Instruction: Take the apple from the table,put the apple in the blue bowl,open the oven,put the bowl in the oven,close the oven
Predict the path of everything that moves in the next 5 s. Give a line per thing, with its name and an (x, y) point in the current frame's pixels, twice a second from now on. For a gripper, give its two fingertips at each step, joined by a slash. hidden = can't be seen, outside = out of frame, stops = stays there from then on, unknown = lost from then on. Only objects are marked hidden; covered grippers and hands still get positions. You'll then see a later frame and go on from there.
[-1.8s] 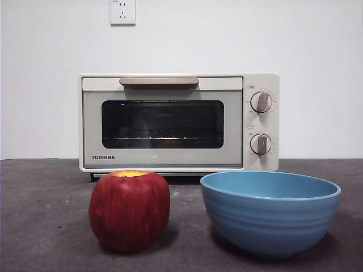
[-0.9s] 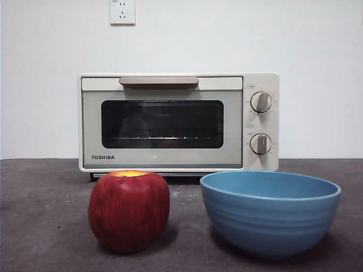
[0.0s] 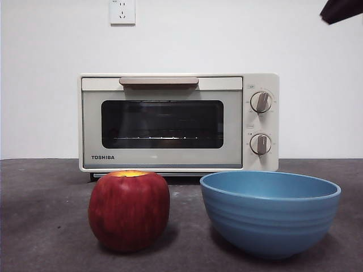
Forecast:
red apple: (129, 211) (129, 211) (129, 211) (129, 211) (129, 211) (129, 211) (130, 211) (142, 133) (192, 76) (257, 126) (266, 192)
right gripper: (320, 15)/(328, 24) (308, 7)/(318, 34) (287, 4)/(313, 62) (202, 30)/(244, 90) (124, 94)/(185, 129) (96, 173)/(166, 173) (93, 223)/(161, 200) (109, 140)/(172, 132) (162, 80)/(222, 80) (227, 139)/(288, 122) (234, 207)/(295, 180)

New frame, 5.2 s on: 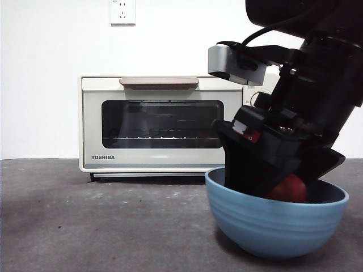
red apple: (268, 206) (258, 204) (258, 204) (258, 204) (258, 204) (258, 204) (258, 204) (258, 204) (258, 205) (242, 182) (187, 105)
blue bowl: (276, 212) (269, 215) (269, 215) (269, 215) (269, 215) (269, 215) (269, 215) (269, 215) (270, 216) (253, 193) (190, 114)
oven door with glass window: (162, 122) (162, 122) (162, 122) (162, 122) (161, 124) (156, 138) (153, 169) (151, 180) stops
left gripper: outside outside (96, 29)/(99, 25) (127, 52)/(131, 48) (151, 85)/(156, 82) (155, 93)/(161, 89) (126, 52)/(131, 48) (61, 36)/(65, 31) (12, 73)/(18, 66) (12, 61)/(19, 54) (14, 61)/(20, 53)
right gripper: (235, 218)/(295, 192) (219, 147)/(263, 148) (320, 149)/(336, 156) (348, 145)/(362, 156) (348, 144)/(362, 155) (342, 142)/(362, 156) (329, 142)/(362, 158) (306, 165)/(355, 176) (303, 200)/(332, 201) (290, 182)/(301, 180) (229, 106)/(237, 108)

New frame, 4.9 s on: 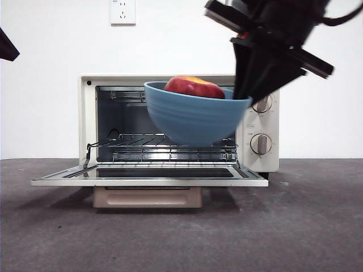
red apple: (194, 104) (160, 111) (183, 114) (185, 120) (184, 121) (184, 121) (183, 121) (183, 121) (183, 121) (184, 119) (185, 113)
blue bowl: (197, 113) (163, 116) (179, 119) (182, 124) (181, 125) (181, 125) (181, 125) (181, 125) (181, 125) (183, 123) (184, 116)
oven door with glass window: (151, 180) (151, 180) (151, 180) (151, 180) (151, 180) (151, 180) (151, 180) (151, 180) (151, 180) (153, 172) (159, 140)
left gripper: (12, 61)/(19, 54) (18, 59)/(25, 52) (20, 58)/(27, 51) (21, 58)/(28, 50) (21, 58)/(28, 51) (21, 58)/(28, 51) (27, 75)/(33, 68) (37, 119)/(42, 113) (44, 169)/(49, 164) (56, 190)/(60, 184) (76, 157)/(79, 152)
right gripper: (238, 104)/(248, 105) (195, 113)/(197, 119) (208, 118)/(210, 124) (208, 112)/(217, 125) (204, 109)/(216, 122) (210, 82)/(225, 91) (229, 45)/(245, 50) (261, 28)/(279, 33) (294, 36)/(312, 42) (311, 35)/(329, 41) (311, 35)/(331, 41)

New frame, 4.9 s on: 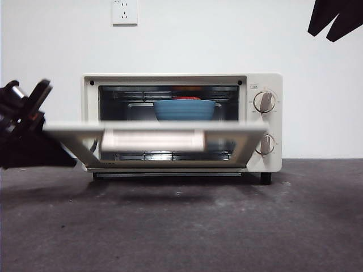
oven door with glass window: (158, 144) (162, 122) stops
left gripper: (73, 167)/(77, 162) (85, 119)/(87, 115) (79, 95)/(81, 90) (27, 39)/(31, 32) (18, 29)/(21, 22) (14, 26)/(18, 19) (12, 20)/(16, 14) outside outside outside outside
right gripper: (311, 35)/(331, 41) (311, 35)/(331, 41) (300, 32)/(320, 39) (259, 18)/(277, 26) (267, 11)/(275, 17) (272, 9)/(276, 14) stops

